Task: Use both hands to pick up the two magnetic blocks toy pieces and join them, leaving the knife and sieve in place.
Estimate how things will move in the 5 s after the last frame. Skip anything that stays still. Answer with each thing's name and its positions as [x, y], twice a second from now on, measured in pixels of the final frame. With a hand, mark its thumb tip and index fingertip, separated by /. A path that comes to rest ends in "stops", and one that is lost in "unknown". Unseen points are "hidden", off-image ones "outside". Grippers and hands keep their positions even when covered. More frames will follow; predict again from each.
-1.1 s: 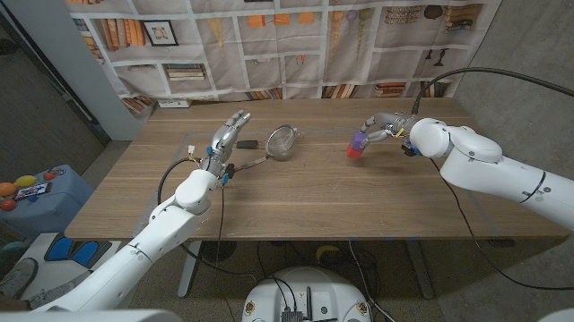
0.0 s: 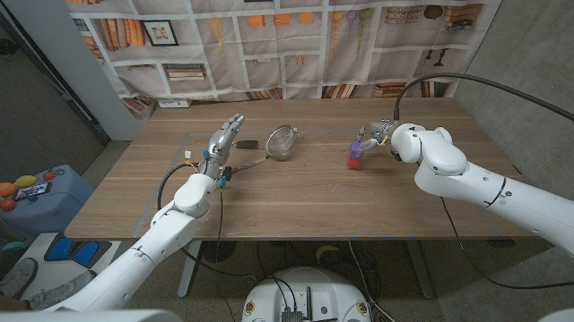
right robot hand: [359, 152]/[357, 140] [356, 155]/[356, 142] [354, 156]/[354, 144] [354, 159]/[353, 144] [352, 157]/[353, 142] [351, 153]/[353, 139] [350, 148]/[355, 134] [352, 140]/[358, 128] [353, 132]/[361, 122] [358, 126]/[364, 118] [364, 120]/[370, 115]

